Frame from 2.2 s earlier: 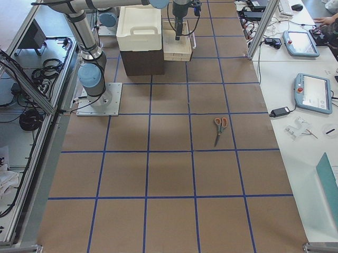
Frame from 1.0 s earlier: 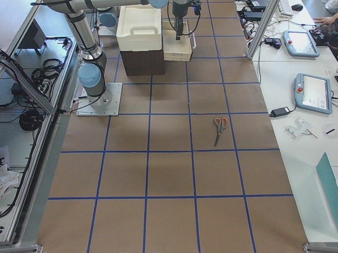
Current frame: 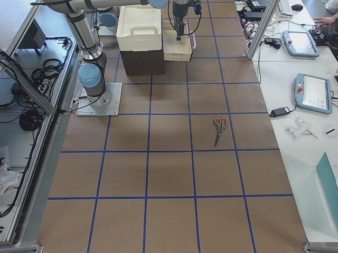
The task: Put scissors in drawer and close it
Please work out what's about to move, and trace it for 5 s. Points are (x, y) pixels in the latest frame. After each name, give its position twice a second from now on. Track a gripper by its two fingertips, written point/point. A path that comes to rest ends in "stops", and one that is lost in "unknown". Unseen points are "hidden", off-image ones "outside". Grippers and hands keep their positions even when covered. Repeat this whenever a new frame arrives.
robot's right gripper: (176, 29)/(178, 40) (178, 30)/(182, 40) (182, 40)/(192, 49) (188, 57)/(201, 65) (196, 77)/(211, 84) (204, 96)/(219, 101) (208, 110)/(223, 115) (209, 120)/(225, 124) (211, 125)/(225, 129) (210, 126)/(225, 131) (212, 128)/(224, 131)

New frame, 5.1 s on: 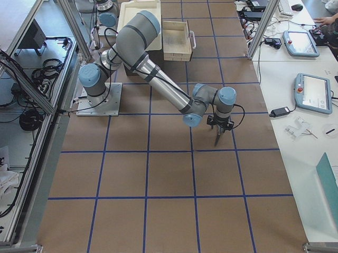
orange-handled scissors: (220, 129) (219, 120) (218, 110) (218, 101) (208, 70) (198, 45) (190, 34) (185, 34) (181, 34) (180, 37) (179, 39)
robot's right gripper: (213, 128)/(223, 131) (215, 129)/(221, 131) (217, 123)/(222, 125) (214, 102)/(220, 103) (206, 71)/(211, 72) (196, 47)/(201, 48) (186, 33)/(191, 33) (180, 34)/(185, 34) (178, 37)/(182, 37) (177, 38)/(181, 38) (177, 39)/(182, 39)

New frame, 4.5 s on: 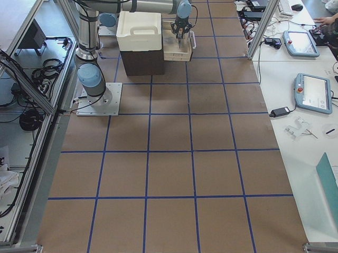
robot's left gripper: outside outside outside outside outside (186, 2)/(188, 9) (193, 16)/(195, 23) (198, 26)/(200, 34) (199, 33)/(201, 41) (199, 37)/(200, 45) (198, 40)/(199, 48)
robot's right gripper: (177, 38)/(181, 38) (177, 39)/(182, 39) (176, 37)/(184, 37) (177, 28)/(190, 30) (185, 26)/(193, 33) (188, 29)/(192, 39) (190, 39)/(192, 48) (187, 38)/(188, 47) (182, 35)/(183, 46) stops

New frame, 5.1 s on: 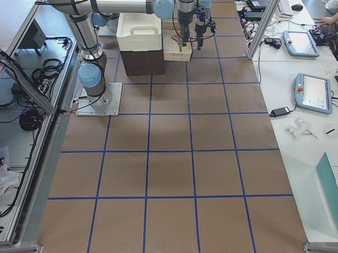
orange-handled scissors: (179, 41) (178, 41) (176, 41) (174, 41) (171, 40) (168, 40) hidden hidden hidden hidden hidden
wooden drawer with white handle: (177, 41) (176, 41) (174, 41) (172, 41) (169, 40) (165, 40) (162, 40) (158, 40) (156, 40) (154, 40) (153, 40)
robot's left gripper: (198, 40)/(199, 48) (195, 40)/(196, 49) (193, 39)/(194, 48) (190, 38)/(191, 47) (187, 36)/(188, 45) (183, 36)/(184, 45) (179, 36)/(179, 45) (176, 35)/(176, 45) (174, 35)/(174, 44) (172, 34)/(171, 44) (170, 34)/(170, 44)

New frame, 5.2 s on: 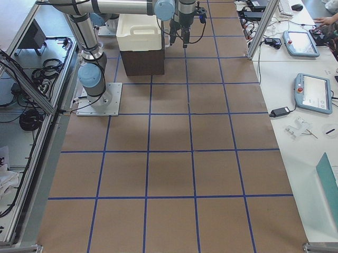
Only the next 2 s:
robot's left gripper: (170, 34)/(170, 44) (176, 31)/(176, 40) (179, 18)/(180, 26) (177, 4)/(176, 12) outside/(178, 3)

